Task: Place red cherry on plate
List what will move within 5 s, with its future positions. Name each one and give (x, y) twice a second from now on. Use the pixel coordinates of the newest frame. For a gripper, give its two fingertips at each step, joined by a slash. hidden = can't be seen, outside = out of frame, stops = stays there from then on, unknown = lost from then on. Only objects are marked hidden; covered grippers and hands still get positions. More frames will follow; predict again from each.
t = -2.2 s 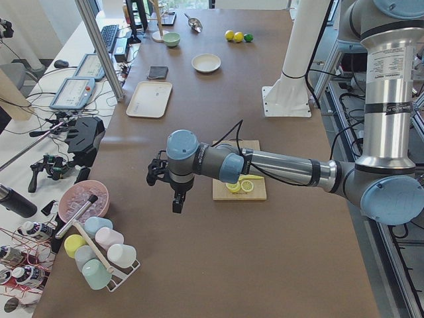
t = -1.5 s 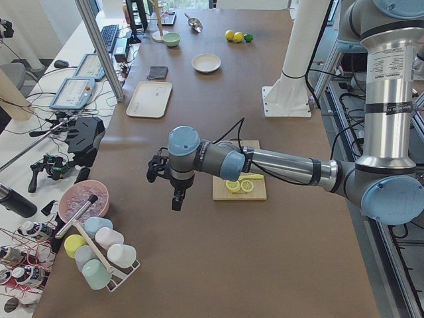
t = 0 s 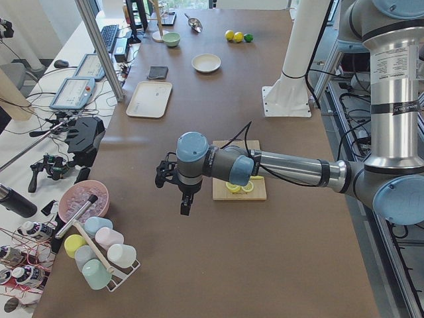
robot's left gripper: (186, 212)/(191, 190) (185, 211)/(191, 189) (185, 209)/(191, 188) (185, 209)/(191, 188) (185, 209)/(192, 188) (186, 210)/(193, 189) (186, 207)/(193, 186) (186, 203)/(193, 184) stops
robot's right gripper: (215, 9)/(215, 4) (215, 9)/(215, 4) (216, 9)/(215, 4) (216, 9)/(215, 4) (216, 10)/(215, 5) (216, 10)/(215, 6) (218, 20)/(214, 16) (215, 33)/(212, 30) (213, 45)/(211, 41) (210, 56)/(209, 52) (209, 61)/(207, 56)

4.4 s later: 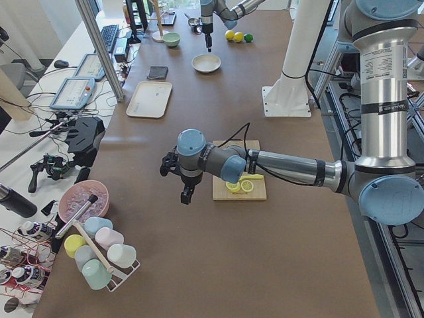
cream round plate: (206, 63) (206, 64) (206, 65) (207, 74) (208, 83) (211, 90) (214, 96) stops
robot's left gripper: (188, 202)/(196, 183) (188, 202)/(195, 182) (188, 201)/(194, 181) (188, 194)/(192, 175) (203, 172)/(203, 154) (221, 158)/(219, 143) (229, 155)/(228, 143) (231, 156)/(231, 145) (230, 156)/(229, 149) (228, 150)/(228, 148) (225, 132)/(225, 130)
robot's right gripper: (211, 53)/(209, 49) (209, 60)/(208, 56) (207, 61)/(207, 59) (206, 61)/(206, 60) (211, 77)/(211, 77) (217, 88)/(217, 87) (219, 90)/(219, 90) (214, 89)/(216, 87) (208, 82)/(211, 78) (205, 79)/(209, 75) (204, 68)/(208, 65)

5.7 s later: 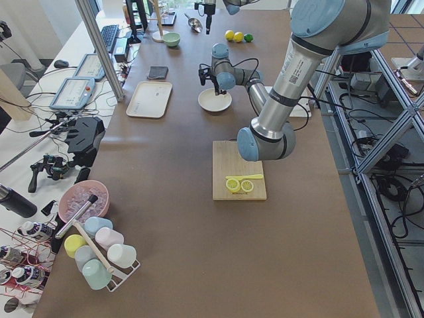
robot's left gripper: (217, 96)/(216, 94) (214, 97)/(214, 96) (214, 99)/(213, 92) (205, 109)/(204, 96) (180, 144)/(187, 130) (168, 192)/(179, 175) (165, 228)/(174, 206) (161, 231)/(170, 207) (157, 220)/(168, 198) (161, 221)/(171, 198) (168, 226)/(177, 203)
robot's right gripper: (208, 37)/(209, 34) (211, 33)/(211, 30) (211, 33)/(211, 30) (211, 33)/(211, 30) (209, 28)/(208, 24) (209, 14)/(208, 9) (213, 8)/(211, 3) stops

